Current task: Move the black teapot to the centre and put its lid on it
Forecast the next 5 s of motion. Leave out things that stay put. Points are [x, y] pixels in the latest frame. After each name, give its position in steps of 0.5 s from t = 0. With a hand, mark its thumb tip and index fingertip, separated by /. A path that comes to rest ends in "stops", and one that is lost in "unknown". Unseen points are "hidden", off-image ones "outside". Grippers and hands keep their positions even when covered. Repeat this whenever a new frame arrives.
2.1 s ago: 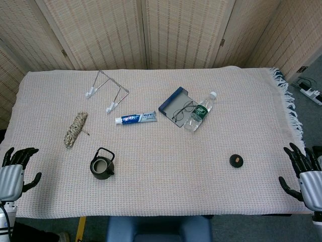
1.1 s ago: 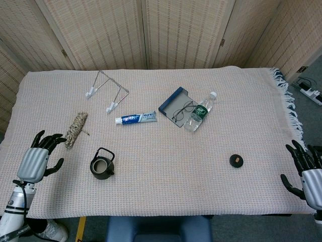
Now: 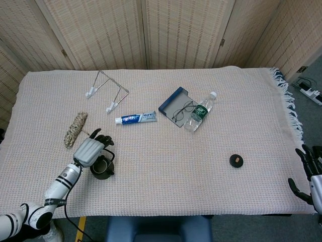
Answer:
black teapot: [102, 166] [102, 166] [102, 166] [117, 149] [138, 150] [155, 153] [165, 148] [164, 150] stops
left robot hand: [103, 157]/[114, 144] [107, 154]/[111, 150] [108, 154]/[110, 152] [108, 151]/[111, 148] [130, 150]/[133, 147] [154, 146]/[157, 144] [165, 144]/[168, 142] [165, 146]/[171, 139] [154, 154]/[171, 129] [144, 157]/[161, 130] [121, 155]/[134, 125]
right robot hand: [289, 178]/[296, 149] [290, 178]/[297, 148] [291, 178]/[298, 148] [291, 178]/[298, 149] [290, 179]/[297, 150] [293, 181]/[301, 151] [296, 181]/[305, 152] [297, 180]/[306, 151] [296, 180]/[304, 150] [294, 180]/[302, 150] [288, 178]/[293, 148]

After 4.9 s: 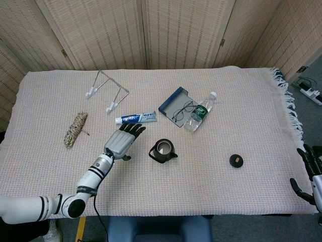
round black teapot lid: [236, 161] [236, 161] [236, 161] [236, 161] [236, 161] [236, 161] [236, 161] [236, 160] [207, 149] [172, 143] [164, 147]
left robot hand: [130, 157]/[146, 128] [82, 146]/[84, 113] [52, 159]/[48, 126] [43, 166]/[37, 133] [42, 168]/[36, 135] [42, 168]/[36, 136] [42, 168]/[37, 136] [42, 169]/[36, 137] [41, 169]/[35, 136] [38, 170]/[32, 138] [38, 170]/[32, 138]
right robot hand: [291, 178]/[297, 149] [276, 175]/[277, 146] [259, 173]/[254, 146] [245, 171]/[238, 149] [239, 169]/[232, 152] [237, 168]/[232, 154] [236, 169]/[231, 155] [235, 167]/[231, 154] [209, 157]/[201, 143] [175, 150]/[165, 137] [166, 153]/[155, 138]

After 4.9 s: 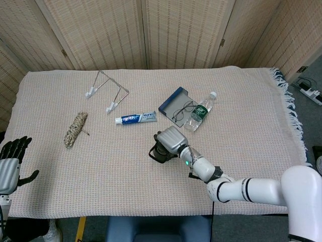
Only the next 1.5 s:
right robot hand: [166, 152]/[155, 139] [166, 154]/[153, 138] [172, 156]/[156, 138] [223, 152]/[214, 125]

